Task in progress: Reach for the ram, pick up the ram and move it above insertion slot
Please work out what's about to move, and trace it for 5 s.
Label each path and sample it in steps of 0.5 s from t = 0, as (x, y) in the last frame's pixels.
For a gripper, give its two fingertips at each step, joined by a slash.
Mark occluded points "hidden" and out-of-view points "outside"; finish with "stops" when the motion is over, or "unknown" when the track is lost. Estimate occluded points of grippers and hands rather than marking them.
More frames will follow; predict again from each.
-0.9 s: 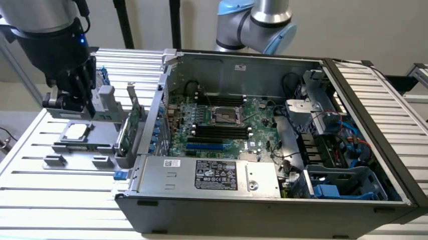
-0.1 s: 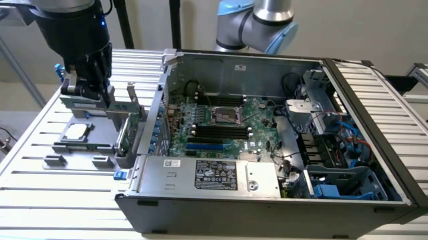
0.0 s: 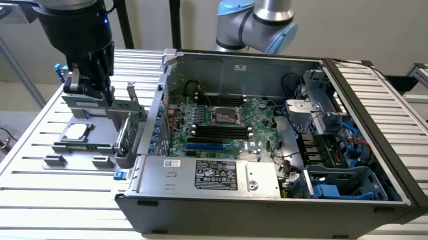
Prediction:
green RAM stick: (102, 103) (112, 97) (124, 93) (137, 91) (150, 91) (163, 91) (176, 91) (186, 89) (195, 88) (205, 87) (211, 84)
gripper: (109, 104)/(108, 105) (120, 97)/(119, 99) (132, 92)/(132, 94) (145, 91)/(145, 93) (159, 92)/(158, 93) (172, 92)/(171, 93) (184, 91)/(183, 92) (195, 90)/(194, 91) (204, 88)/(204, 89) (212, 87)/(212, 88) (218, 84)/(218, 86)

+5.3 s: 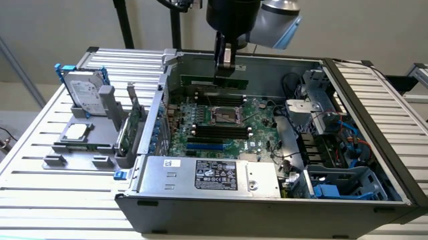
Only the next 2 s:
green RAM stick: (214, 83) (220, 80) (225, 78) (228, 76) (229, 75)
gripper: (220, 83)/(220, 84) (225, 80)/(226, 82) (231, 78)/(231, 80) (234, 76)/(234, 78) (234, 76)/(235, 77)

